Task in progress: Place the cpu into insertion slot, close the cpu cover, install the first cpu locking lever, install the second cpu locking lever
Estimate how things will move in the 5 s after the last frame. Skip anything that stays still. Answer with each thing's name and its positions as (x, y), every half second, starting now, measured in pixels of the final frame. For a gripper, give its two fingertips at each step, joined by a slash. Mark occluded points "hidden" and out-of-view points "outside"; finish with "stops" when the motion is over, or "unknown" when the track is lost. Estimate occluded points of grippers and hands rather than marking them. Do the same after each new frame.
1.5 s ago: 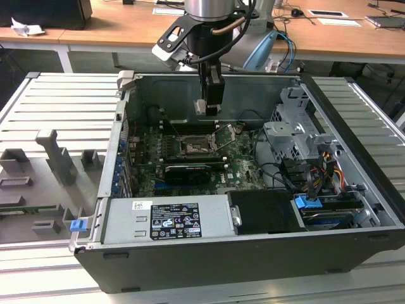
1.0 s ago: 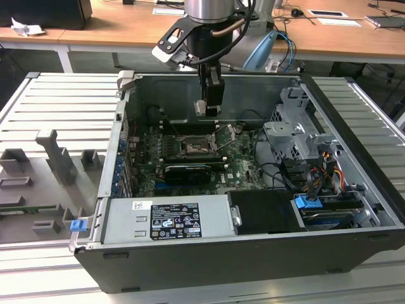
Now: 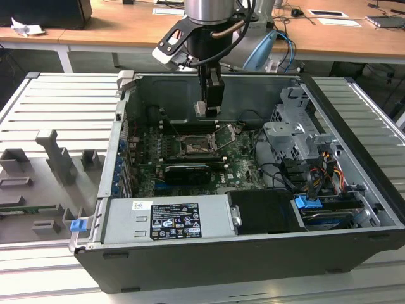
silver square CPU: (208, 108) (207, 109) (207, 110) (207, 110) (207, 111) (207, 112) (207, 113) (206, 114) (206, 115) stops
gripper: (211, 119)/(207, 106) (211, 120)/(207, 106) (211, 120)/(207, 106) (210, 121)/(207, 107) (210, 122)/(207, 108) (210, 124)/(206, 110) (210, 125)/(206, 111) (210, 125)/(206, 112) stops

